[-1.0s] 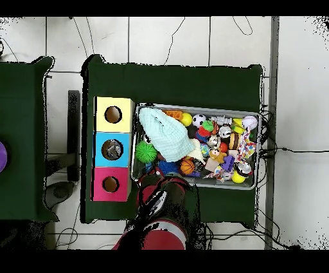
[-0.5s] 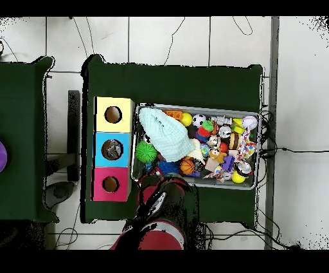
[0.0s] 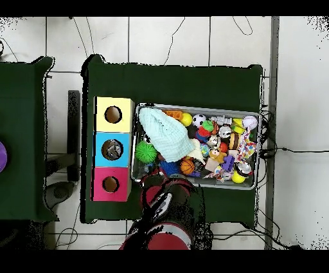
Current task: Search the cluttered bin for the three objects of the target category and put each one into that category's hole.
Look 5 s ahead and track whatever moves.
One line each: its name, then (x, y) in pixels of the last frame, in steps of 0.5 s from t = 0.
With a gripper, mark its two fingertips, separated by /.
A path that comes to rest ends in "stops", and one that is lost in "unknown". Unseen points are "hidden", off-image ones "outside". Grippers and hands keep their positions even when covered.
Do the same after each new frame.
clear plastic bag with blue contents: (149, 168) (149, 167) (150, 165) (148, 163) (144, 163) (140, 166) (136, 169) (133, 167) (131, 165) (131, 161) (124, 166)
gripper: (154, 166)/(155, 165) (155, 161)/(155, 161) (154, 157)/(154, 157) (154, 158)/(154, 158) (143, 162)/(143, 162) (134, 168)/(134, 168) (130, 171)/(130, 171) (135, 168)/(135, 168) (136, 165)/(136, 165) (134, 161)/(134, 161) (127, 164)/(127, 164)

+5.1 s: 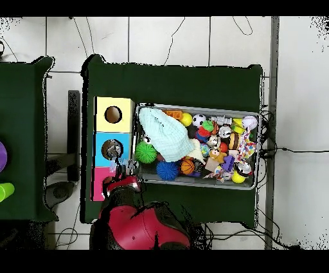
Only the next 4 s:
clear plastic bag with blue contents: (122, 167) (117, 175) (114, 178) stops
gripper: (127, 165)/(127, 165) (119, 172)/(119, 172) (112, 172)/(112, 172) (106, 166)/(106, 166) (112, 163)/(112, 163) (141, 158)/(141, 158) (146, 166)/(146, 166) (146, 190)/(146, 190) (146, 202)/(146, 202)

